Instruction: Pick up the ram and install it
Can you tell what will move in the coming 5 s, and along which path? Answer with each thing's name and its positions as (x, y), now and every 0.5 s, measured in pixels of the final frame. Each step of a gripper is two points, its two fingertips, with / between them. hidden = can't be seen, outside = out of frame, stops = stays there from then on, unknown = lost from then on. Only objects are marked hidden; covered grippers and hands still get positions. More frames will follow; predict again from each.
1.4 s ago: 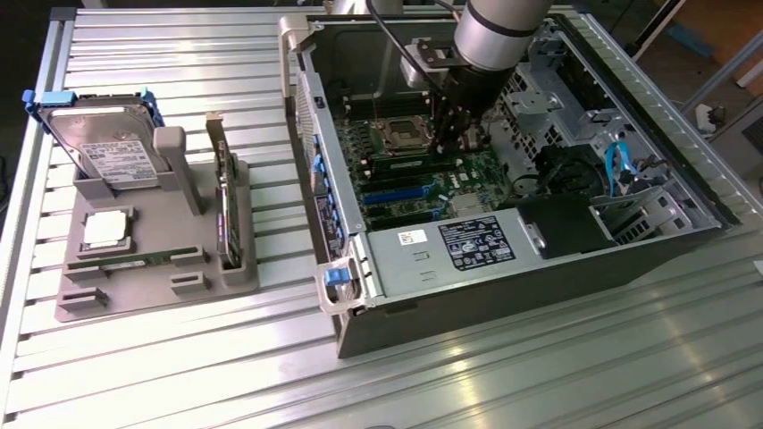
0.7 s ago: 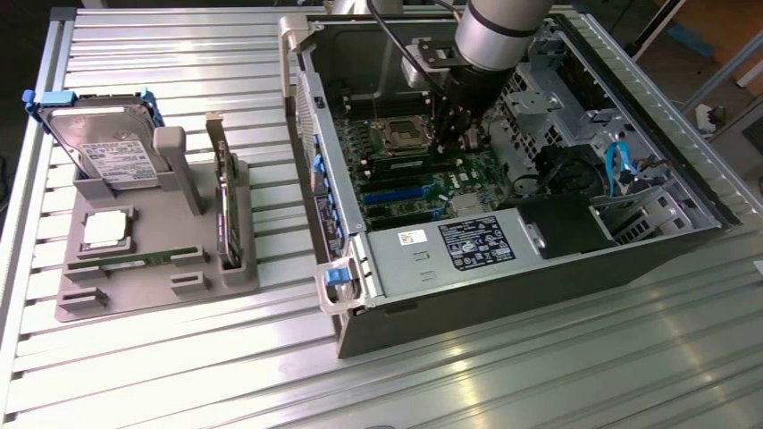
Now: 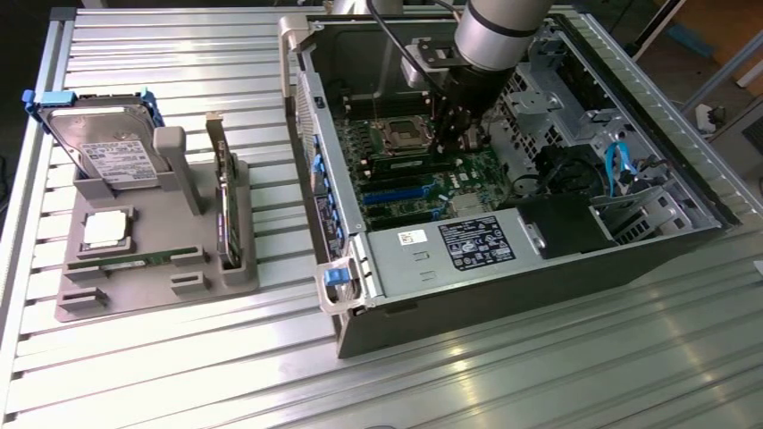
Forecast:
gripper: (438, 148)/(439, 149) (438, 148)/(438, 149) (438, 148)/(438, 149) (438, 148)/(438, 150) (437, 150)/(438, 151) (437, 151)/(437, 152) (435, 147)/(439, 157) (435, 144)/(440, 157) (441, 130)/(446, 143) (443, 123)/(448, 136) (446, 116)/(451, 130)

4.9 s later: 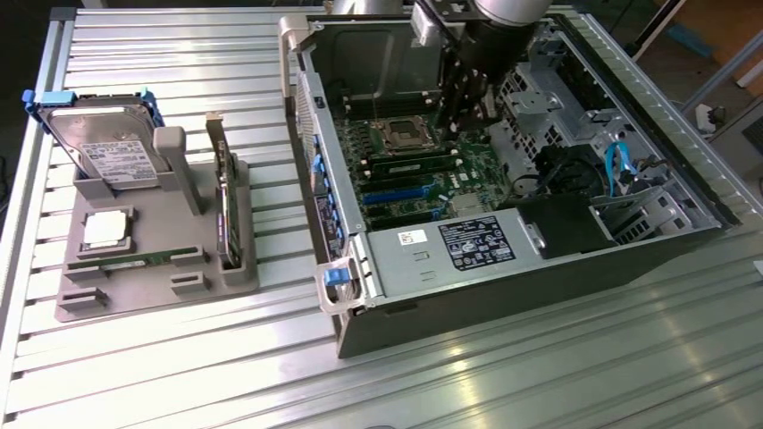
gripper: (446, 118)/(451, 131) (449, 110)/(454, 124) (451, 104)/(457, 117) (454, 98)/(459, 111) (456, 91)/(462, 105) (459, 84)/(465, 98) (462, 78)/(468, 92) (463, 74)/(469, 89) (463, 74)/(469, 89) (463, 74)/(469, 89) (466, 81)/(466, 82)

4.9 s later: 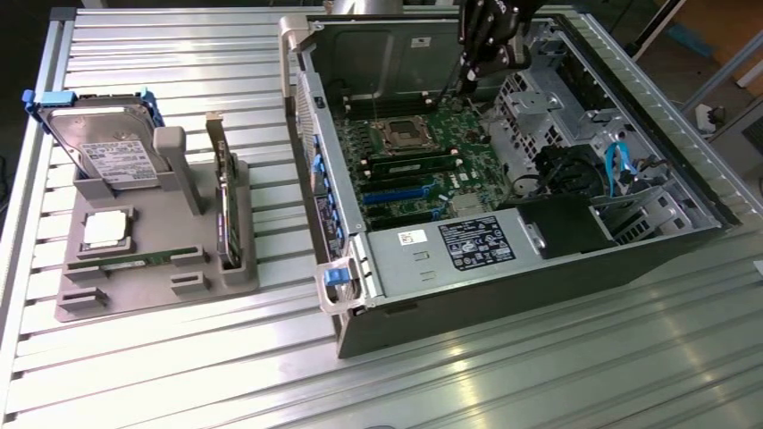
gripper: (465, 80)/(467, 83) (466, 81)/(466, 82) (466, 81)/(466, 82) (466, 81)/(466, 82) (469, 81)/(469, 81) (482, 79)/(482, 79) (491, 78)/(491, 78) (498, 77)/(498, 77) stops

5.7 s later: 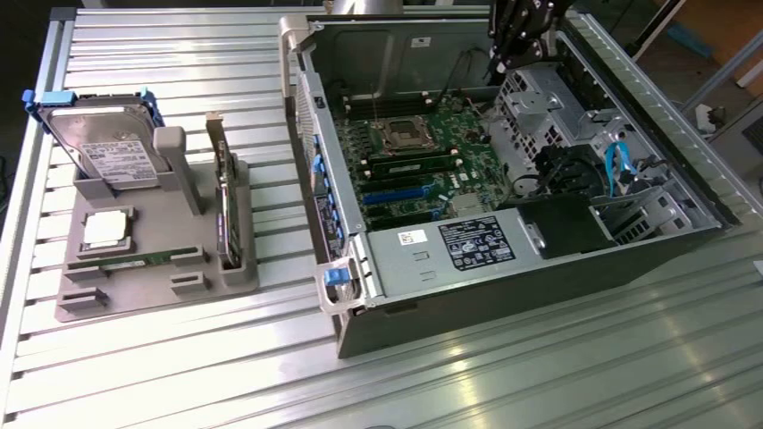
gripper: (495, 72)/(495, 73) (494, 74)/(494, 75) (492, 78)/(492, 78) (490, 83)/(490, 83) (488, 86)/(489, 87) (487, 90)/(487, 90) (484, 95)/(484, 95) (482, 99)/(483, 99) (480, 105)/(480, 106) (478, 109)/(478, 109) (476, 113)/(476, 113)

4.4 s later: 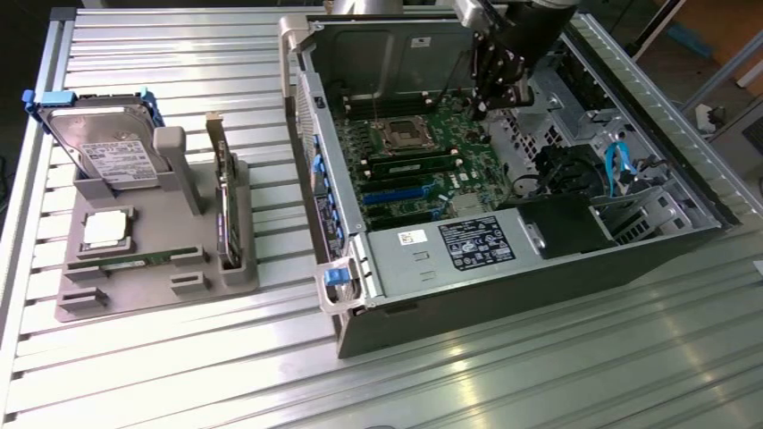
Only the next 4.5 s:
gripper: (478, 108)/(478, 109) (476, 112)/(476, 113) (474, 117)/(474, 117) (472, 121)/(472, 122) (470, 125)/(470, 125) (468, 130)/(468, 130) stops

